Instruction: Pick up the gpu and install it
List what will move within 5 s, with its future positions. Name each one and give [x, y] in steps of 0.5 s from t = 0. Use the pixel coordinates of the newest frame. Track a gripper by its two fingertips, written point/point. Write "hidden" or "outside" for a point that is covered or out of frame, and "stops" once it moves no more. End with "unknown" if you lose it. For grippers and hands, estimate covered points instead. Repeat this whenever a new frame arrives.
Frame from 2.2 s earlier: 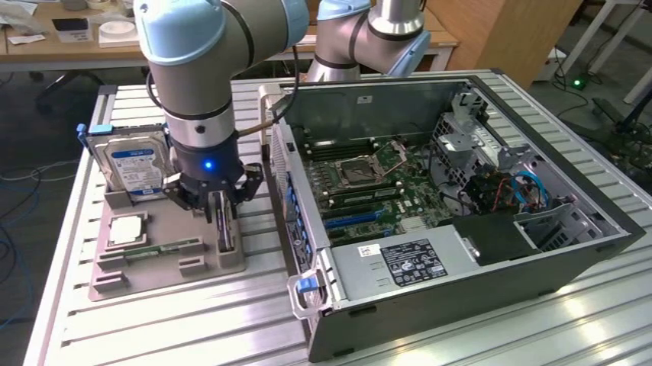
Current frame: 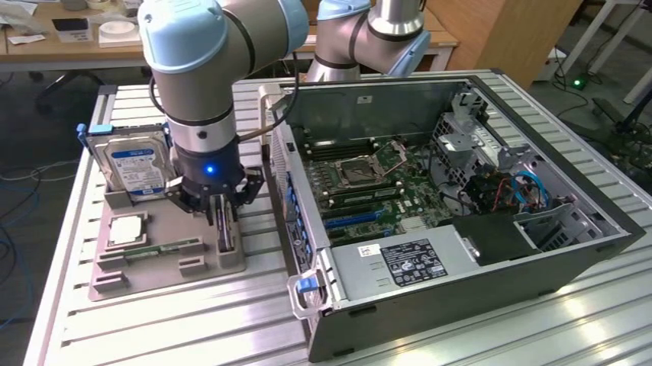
graphics card: [223, 220] [223, 220] [223, 220] [223, 220] [223, 220] [223, 219] [223, 217] [222, 211] [220, 206] [219, 200] [217, 192]
gripper: [234, 218]/[212, 222] [231, 219]/[215, 222] [231, 219]/[215, 222] [229, 220]/[217, 221] [229, 220]/[217, 222] [229, 219]/[217, 221] [228, 215]/[216, 217] [228, 209]/[215, 211] [227, 204]/[214, 206] [226, 198]/[213, 200] [224, 190]/[211, 192]

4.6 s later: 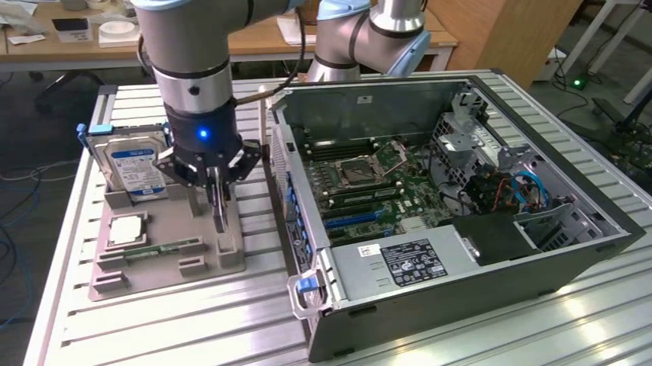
graphics card: [219, 198] [217, 190] [215, 182] [214, 173] [212, 164] [211, 156] [209, 147] [208, 138] [206, 129] [204, 119] [203, 110]
gripper: [226, 196]/[213, 198] [224, 188]/[211, 190] [223, 179]/[209, 181] [221, 170]/[207, 172] [220, 162]/[205, 163] [219, 154]/[204, 155] [217, 147]/[202, 148] [216, 140]/[201, 141] [215, 132]/[199, 133] [214, 124]/[198, 125] [212, 114]/[196, 115]

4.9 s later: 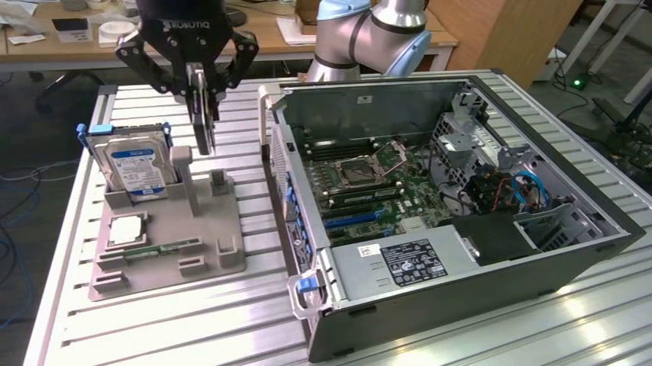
graphics card: [203, 111] [203, 109] [204, 107] [208, 106] [215, 106] [218, 105] [222, 105] [227, 105] [233, 104] [238, 104] [243, 104]
gripper: [212, 116]/[196, 117] [212, 114]/[196, 115] [213, 113]/[196, 115] [218, 113]/[202, 114] [223, 113]/[207, 114] [227, 112]/[211, 113] [230, 112]/[214, 113] [235, 112]/[218, 113] [240, 111]/[224, 112] [246, 111]/[230, 112] [250, 110]/[234, 112]

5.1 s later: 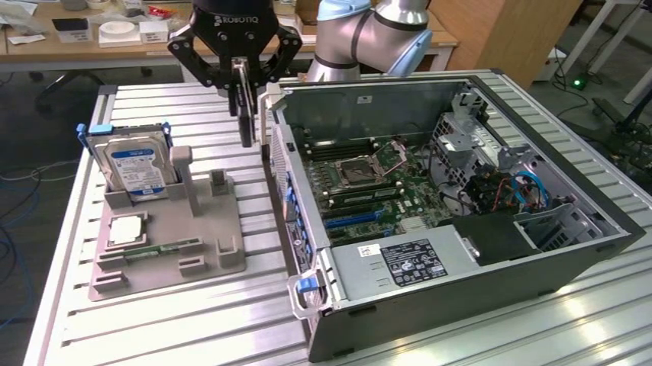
graphics card: [244, 104] [249, 103] [254, 103] [260, 103] [264, 102] [268, 102] [275, 102] [281, 101] [287, 101] [293, 101] [298, 101]
gripper: [250, 110]/[235, 112] [254, 110]/[239, 111] [259, 110]/[243, 111] [263, 109]/[248, 110] [268, 109]/[253, 110] [272, 109]/[257, 110] [278, 108]/[263, 109] [284, 108]/[269, 109] [289, 107]/[274, 108] [295, 107]/[280, 108] [299, 106]/[284, 108]

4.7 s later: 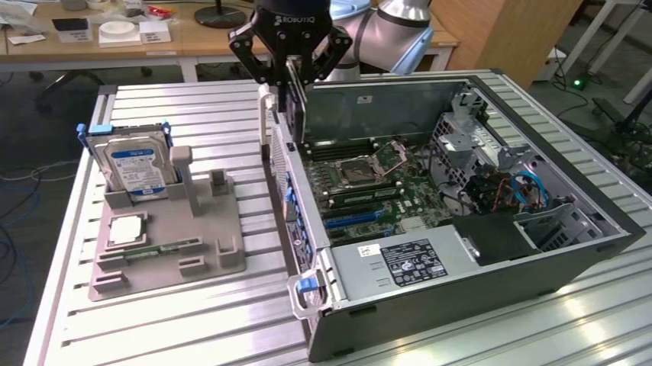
graphics card: [295, 101] [301, 100] [306, 100] [311, 100] [316, 100] [320, 99] [325, 99] [329, 99] [334, 99] [338, 98] [343, 98]
gripper: [296, 107]/[282, 108] [300, 106]/[286, 107] [305, 106]/[291, 107] [310, 106]/[296, 107] [314, 105]/[300, 106] [319, 105]/[305, 106] [323, 105]/[309, 106] [326, 104]/[313, 105] [331, 104]/[317, 105] [335, 104]/[322, 105] [340, 103]/[327, 104]

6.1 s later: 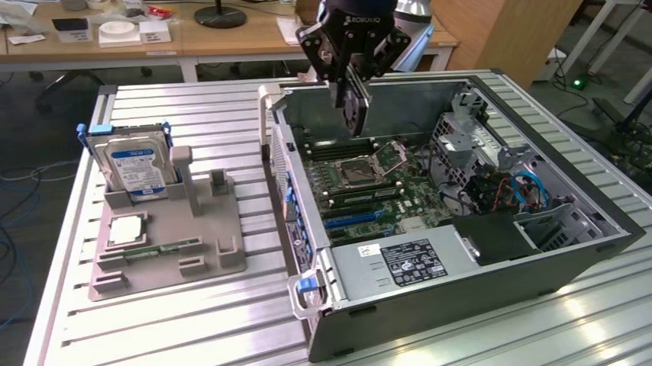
graphics card: [354, 98] [359, 97] [365, 97] [370, 97] [377, 96] [385, 96] [393, 96] [399, 95] [404, 94] [412, 94] [418, 94]
gripper: [349, 102]/[336, 103] [352, 102]/[339, 103] [358, 102]/[345, 103] [364, 101]/[351, 102] [371, 101]/[358, 102] [377, 100]/[364, 101] [384, 99]/[372, 100] [390, 99]/[378, 100] [395, 99]/[383, 99] [402, 98]/[390, 99] [409, 98]/[397, 98]

